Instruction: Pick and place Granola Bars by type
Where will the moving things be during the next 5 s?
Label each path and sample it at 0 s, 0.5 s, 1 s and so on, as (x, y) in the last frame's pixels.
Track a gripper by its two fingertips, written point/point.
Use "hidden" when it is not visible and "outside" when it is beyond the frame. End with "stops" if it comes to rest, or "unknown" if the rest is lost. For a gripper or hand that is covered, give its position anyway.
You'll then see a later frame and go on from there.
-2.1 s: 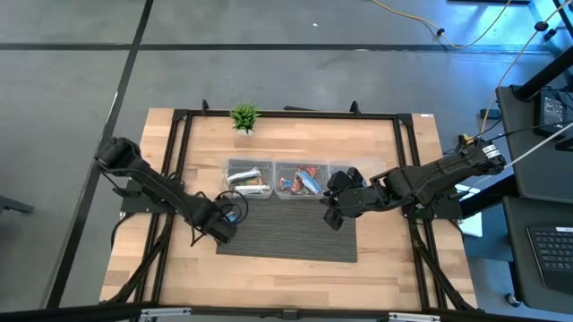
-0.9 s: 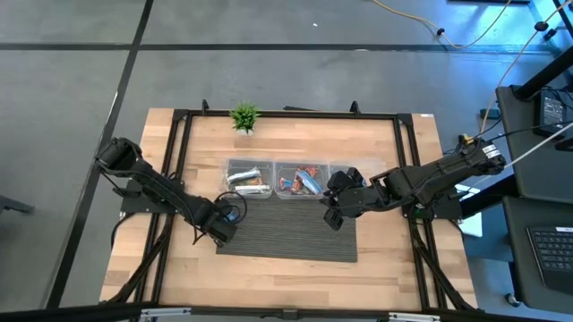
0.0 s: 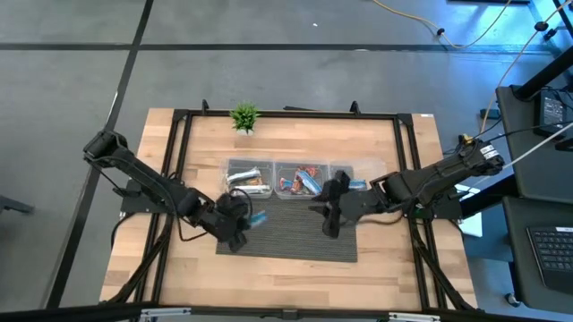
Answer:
blue and silver granola bar: (256, 219) (271, 217) (279, 217) (278, 218) (278, 217) (278, 217) (278, 217) (285, 209) hidden hidden hidden
robot's left gripper: (247, 224)/(249, 227) (278, 226)/(278, 231) (282, 220)/(281, 224) (282, 221)/(282, 225) (282, 219)/(282, 224) (282, 219)/(282, 224) (282, 218)/(281, 225) (263, 211)/(262, 224) (239, 204)/(243, 215) (240, 213)/(245, 222) (238, 220)/(244, 229)
robot's right gripper: (310, 207)/(313, 199) (301, 226)/(302, 207) (286, 238)/(284, 214) (278, 228)/(279, 206) (278, 224)/(278, 214) (278, 222)/(278, 216) (279, 222)/(279, 216) (281, 217)/(282, 211) (331, 184)/(334, 180) (337, 177)/(340, 174) (337, 180)/(340, 178)

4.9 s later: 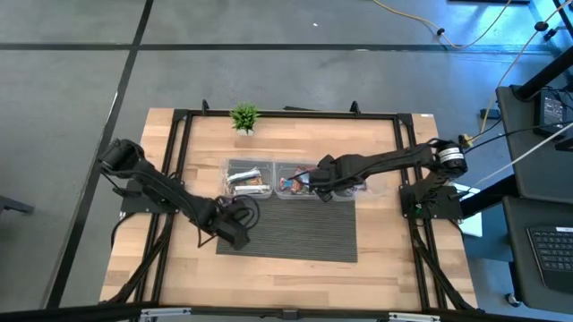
robot's left gripper: (238, 219)/(243, 228) (237, 224)/(243, 233) (241, 227)/(247, 236) (239, 227)/(245, 236) (244, 228)/(248, 238) (262, 224)/(258, 237) (241, 199)/(236, 210) (230, 185)/(225, 195) (229, 175)/(225, 184) (228, 171)/(225, 180) (227, 166)/(225, 174)
robot's right gripper: (336, 180)/(340, 177) (335, 184)/(338, 181) (326, 185)/(330, 183) (328, 186)/(335, 180) (330, 189)/(337, 178) (329, 237)/(331, 224) (348, 233)/(346, 220) (359, 223)/(355, 210) (363, 212)/(360, 200) (371, 193)/(369, 181) (365, 184)/(364, 172)

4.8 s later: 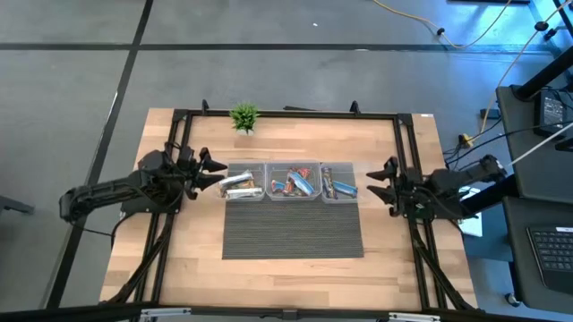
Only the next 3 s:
robot's left gripper: (228, 168)/(225, 177) (228, 166)/(227, 174) (227, 156)/(227, 165) stops

